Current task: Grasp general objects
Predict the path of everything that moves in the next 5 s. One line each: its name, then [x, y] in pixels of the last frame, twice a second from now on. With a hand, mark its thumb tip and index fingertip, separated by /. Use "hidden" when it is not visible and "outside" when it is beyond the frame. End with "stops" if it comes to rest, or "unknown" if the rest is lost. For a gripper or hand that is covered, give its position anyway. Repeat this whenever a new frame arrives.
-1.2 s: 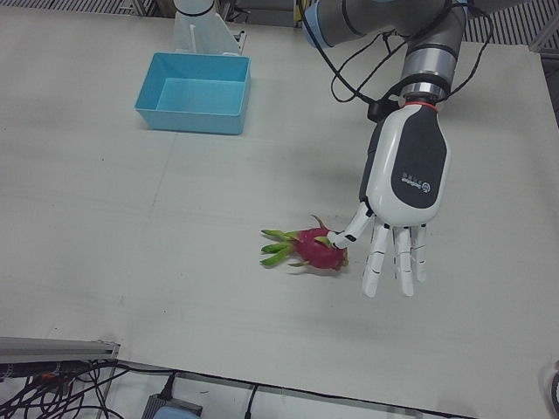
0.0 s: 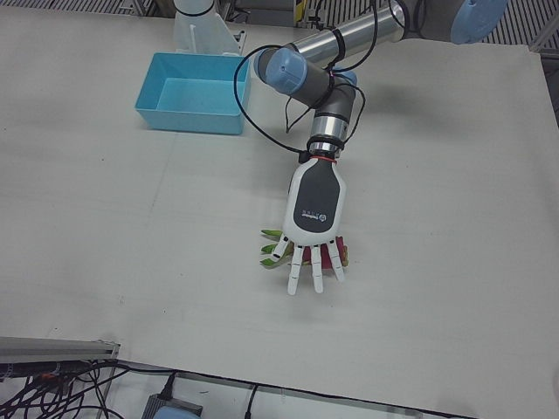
pink dragon fruit with green leaves: [311, 248] [311, 248] [311, 248] [312, 247] [315, 247] [317, 246] [319, 244] [314, 239] [282, 223] [223, 184] [181, 131]
five-fingered robot hand: [299, 232]/[274, 259] [303, 236]/[281, 263] [308, 240]/[288, 267] [311, 243]/[292, 271] [314, 245]/[296, 272] [318, 246]/[301, 272] [316, 247]/[305, 269] [308, 244]/[301, 264] [278, 228]/[266, 251] [211, 188]/[196, 205] [166, 135]/[150, 146]

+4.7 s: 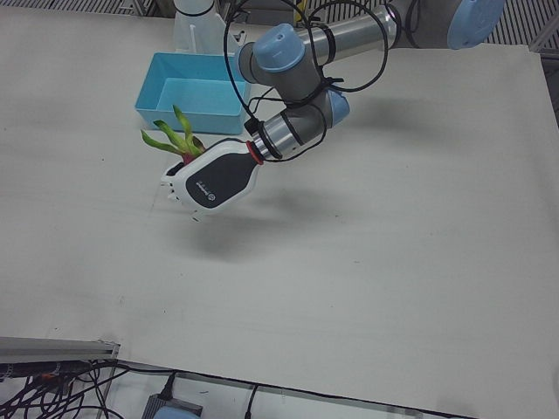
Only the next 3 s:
pink dragon fruit with green leaves: [196, 166] [169, 103] [144, 43] [150, 43] [172, 63] [193, 82] [211, 99]
five-fingered robot hand: [181, 169]/[164, 183] [154, 107]/[138, 115] [130, 49]/[114, 51] [136, 48]/[120, 50] [143, 65]/[118, 66] [150, 82]/[117, 82] [155, 96]/[115, 94]

